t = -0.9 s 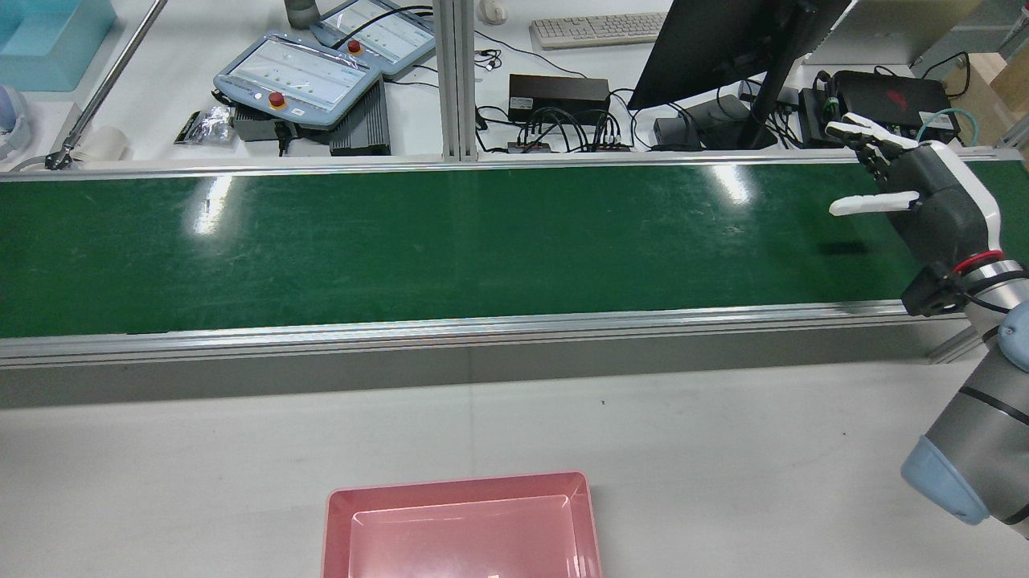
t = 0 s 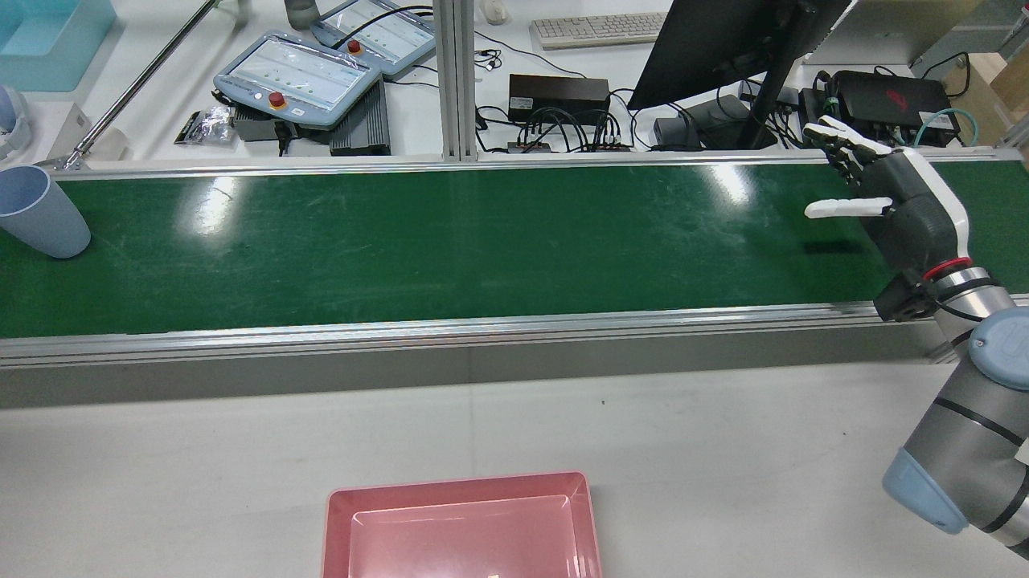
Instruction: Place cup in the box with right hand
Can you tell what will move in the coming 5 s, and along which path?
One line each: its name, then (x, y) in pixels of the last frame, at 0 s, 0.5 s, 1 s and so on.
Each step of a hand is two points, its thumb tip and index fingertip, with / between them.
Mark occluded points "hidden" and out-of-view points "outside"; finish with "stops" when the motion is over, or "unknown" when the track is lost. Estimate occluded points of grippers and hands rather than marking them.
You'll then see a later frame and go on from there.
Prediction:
blue plastic cup: (39, 210) (116, 209) (200, 207) (285, 203) (360, 201) (437, 198) (513, 196) (586, 194) (655, 193) (723, 191) (785, 189)
right robot hand: (807, 210)/(806, 127) (799, 204)/(802, 126) (794, 210)/(798, 132) (791, 223)/(789, 138) (784, 228)/(780, 139) (766, 212)/(764, 132) (766, 217)/(763, 130) (761, 231)/(754, 147) (751, 224)/(749, 152) (752, 228)/(749, 153) (762, 224)/(759, 154)

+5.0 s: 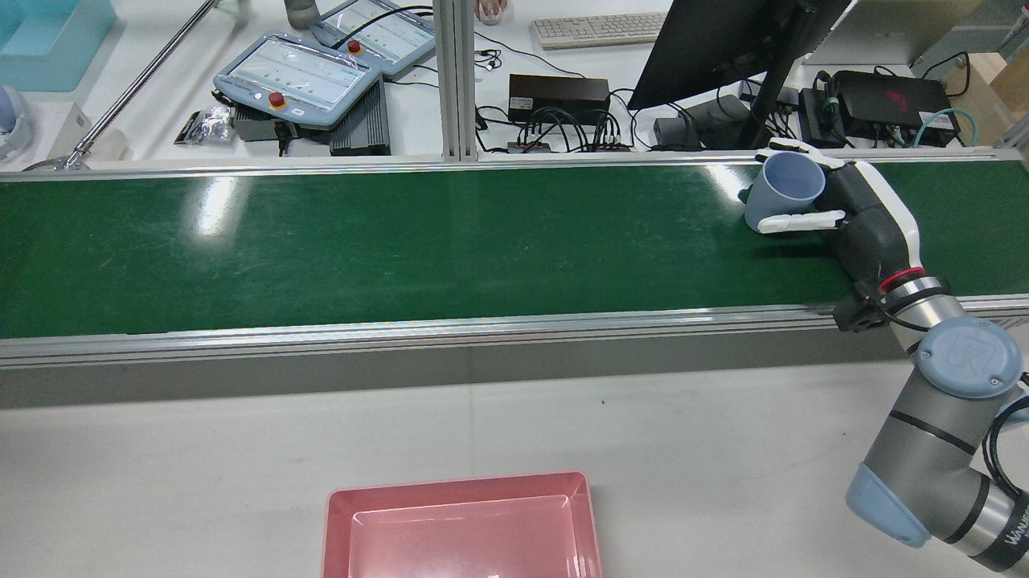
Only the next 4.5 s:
blue plastic cup: (783, 189) (816, 179) (803, 157) (642, 309) (539, 449) (499, 509) (467, 545) (460, 555) (458, 559) (457, 564)
right robot hand: (761, 226)/(757, 154) (790, 188)/(787, 150) (776, 169)/(763, 123) (606, 347)/(589, 278) (500, 505)/(481, 423) (494, 569)/(437, 450) (486, 576)/(443, 414) (633, 453)/(594, 306) (809, 309)/(768, 187) (982, 165)/(941, 69)

